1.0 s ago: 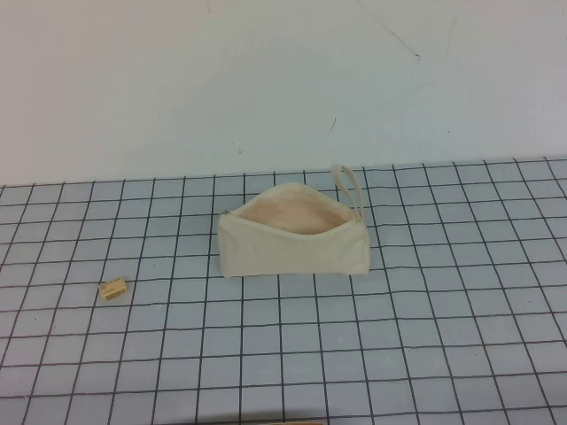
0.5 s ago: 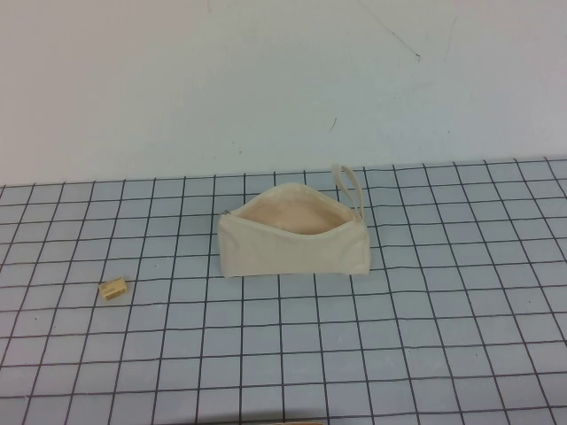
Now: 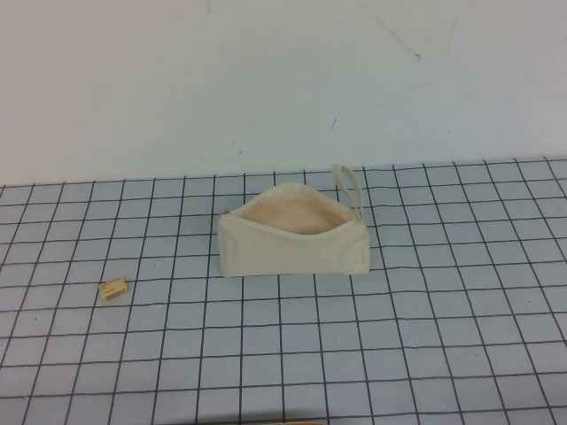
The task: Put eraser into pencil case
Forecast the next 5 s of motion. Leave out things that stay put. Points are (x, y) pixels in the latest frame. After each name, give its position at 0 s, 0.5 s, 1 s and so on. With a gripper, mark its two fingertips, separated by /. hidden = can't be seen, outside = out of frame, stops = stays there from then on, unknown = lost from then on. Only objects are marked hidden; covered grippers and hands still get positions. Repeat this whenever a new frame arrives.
small yellow eraser: (112, 289) (112, 289) (112, 289) (112, 289) (112, 289) (112, 289) (112, 289) (111, 290) (107, 296) (203, 172) (284, 186)
robot's left gripper: outside outside outside outside outside (67, 260)/(67, 260) (100, 256)/(130, 267) (105, 276)/(134, 287) (113, 279)/(125, 284) (164, 183)/(176, 184) (300, 152)/(316, 159)

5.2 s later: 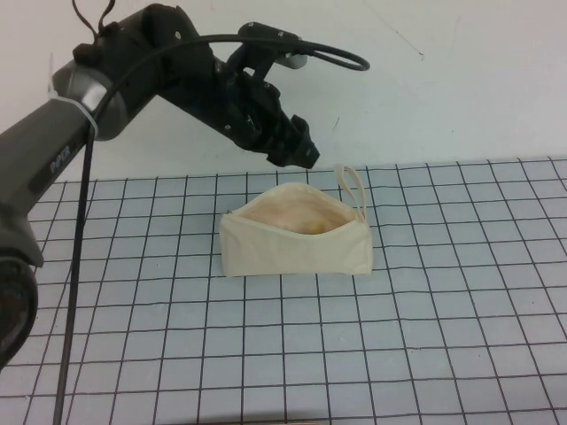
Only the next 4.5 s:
robot's left gripper: (295, 146)/(320, 157) outside outside outside outside outside outside outside outside outside

